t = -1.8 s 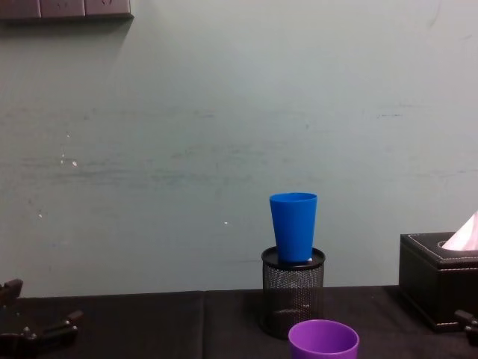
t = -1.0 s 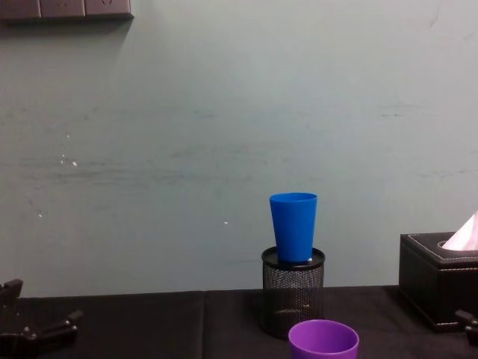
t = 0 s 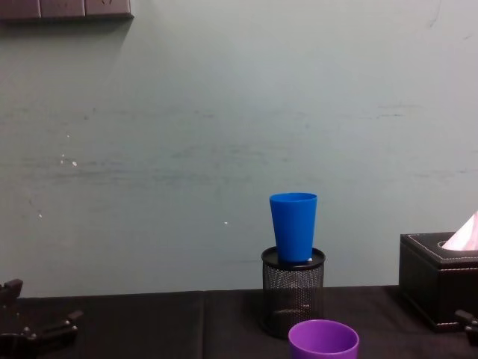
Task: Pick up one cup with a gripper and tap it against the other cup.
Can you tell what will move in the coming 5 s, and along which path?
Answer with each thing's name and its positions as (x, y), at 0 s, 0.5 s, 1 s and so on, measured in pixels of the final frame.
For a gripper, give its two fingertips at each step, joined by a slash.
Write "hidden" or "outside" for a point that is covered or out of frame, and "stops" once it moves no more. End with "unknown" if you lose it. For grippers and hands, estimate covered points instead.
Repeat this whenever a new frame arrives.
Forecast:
right gripper: (456, 319)/(461, 315) (457, 318)/(462, 313) (435, 330)/(450, 315) (413, 342)/(439, 317) (391, 355)/(428, 319) (359, 357)/(400, 333) (328, 358)/(373, 344) (305, 358)/(349, 339) (292, 358)/(334, 330) (291, 358)/(331, 327) (292, 358)/(330, 328)

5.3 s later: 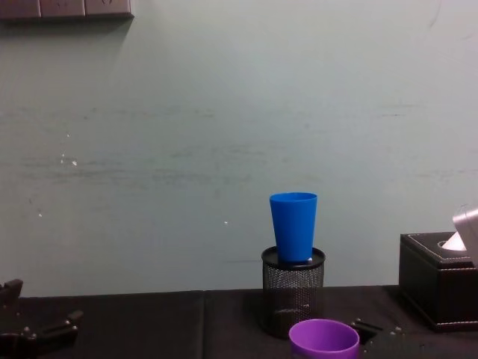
purple plastic cup: (324, 342) (324, 342) (324, 342) (316, 310) (307, 278) (302, 266) (302, 260) stops
right gripper: (294, 358)/(329, 328) (296, 358)/(328, 330) (296, 358)/(328, 330) (289, 312)/(322, 285) (282, 265)/(317, 240) (276, 251)/(310, 227) (277, 245)/(311, 221) stops

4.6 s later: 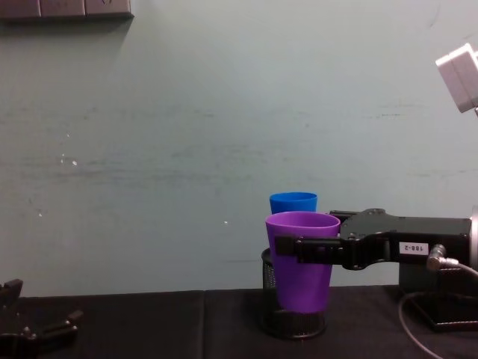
purple plastic cup: (302, 260) (302, 260) (302, 260) (302, 260) (302, 260) (302, 260) (302, 260) (303, 261) (304, 262) (305, 252) (305, 244)
right gripper: (277, 245)/(311, 222) (277, 245)/(311, 222) (277, 245)/(311, 222) (277, 245)/(311, 222) (277, 245)/(311, 222) (277, 245)/(311, 222) (277, 245)/(311, 222) (278, 246)/(311, 224) (279, 248)/(313, 227) (282, 238)/(316, 222) (281, 229)/(315, 215)

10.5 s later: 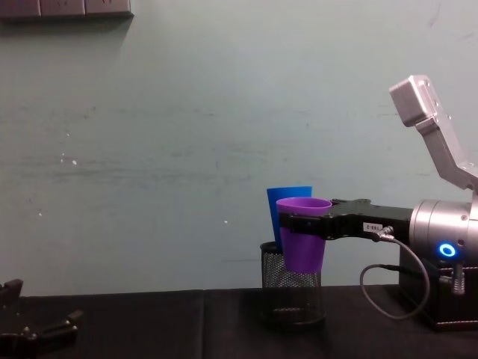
purple plastic cup: (303, 233) (303, 233) (303, 233) (303, 233) (303, 233) (305, 233) (311, 245) (323, 279) (334, 313) (342, 337) (340, 341)
right gripper: (281, 219)/(314, 206) (281, 219)/(314, 206) (281, 219)/(314, 206) (281, 219)/(314, 206) (281, 219)/(314, 206) (282, 218)/(316, 205) (287, 233)/(322, 219) (298, 275)/(332, 255) (309, 316)/(342, 291) (316, 349)/(348, 320) (314, 358)/(345, 327)

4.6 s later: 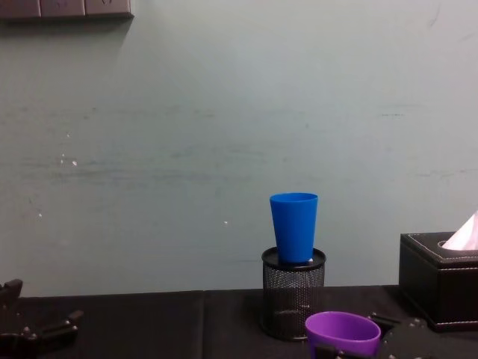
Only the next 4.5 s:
right gripper: (317, 353)/(348, 323) (313, 358)/(344, 328) (310, 358)/(348, 326) (313, 332)/(352, 298) (354, 293)/(372, 277) (382, 292)/(385, 287) (382, 295)/(386, 291) stops

